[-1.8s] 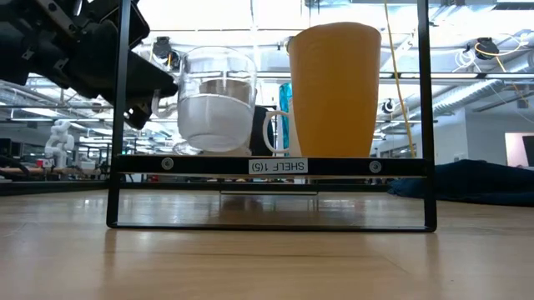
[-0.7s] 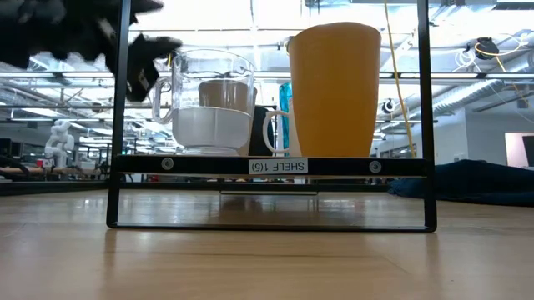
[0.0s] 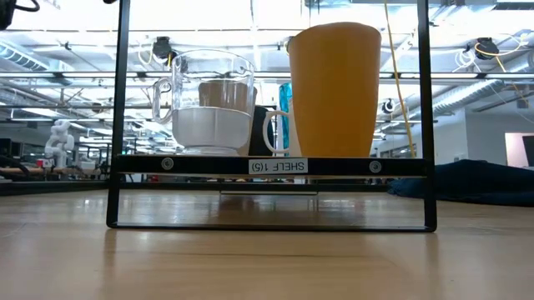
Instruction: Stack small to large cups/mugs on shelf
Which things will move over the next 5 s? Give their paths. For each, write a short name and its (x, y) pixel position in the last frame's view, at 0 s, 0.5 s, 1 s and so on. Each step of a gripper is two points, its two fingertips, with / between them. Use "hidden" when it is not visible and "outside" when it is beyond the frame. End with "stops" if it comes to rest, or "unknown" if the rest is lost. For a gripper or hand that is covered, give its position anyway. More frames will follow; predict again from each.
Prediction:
robot's left gripper: outside outside outside outside (117, 31)/(113, 25) (121, 62)/(117, 58) (117, 62)/(113, 58) (117, 62)/(113, 58) (134, 69)/(131, 66) (142, 78)/(141, 76) (142, 80)/(140, 78)
robot's right gripper: outside outside outside (425, 10)/(416, 26) (423, 49)/(414, 64) (426, 84)/(415, 95) (427, 90)/(415, 99) (427, 90)/(415, 99) (413, 104)/(407, 110) (405, 106)/(402, 112) (404, 105)/(402, 111)

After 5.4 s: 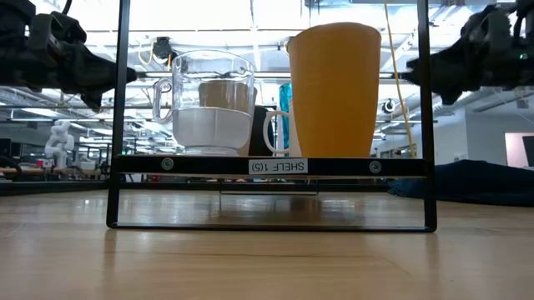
robot's left gripper: (141, 79)/(139, 76) (138, 79)/(136, 76) (138, 64)/(136, 61) (138, 64)/(136, 60) (138, 64)/(136, 60) (138, 64)/(136, 60) (136, 74)/(134, 70) (122, 67)/(118, 63) stops
robot's right gripper: (405, 91)/(401, 99) (422, 83)/(412, 93) (419, 77)/(411, 88) (429, 84)/(415, 96) stops

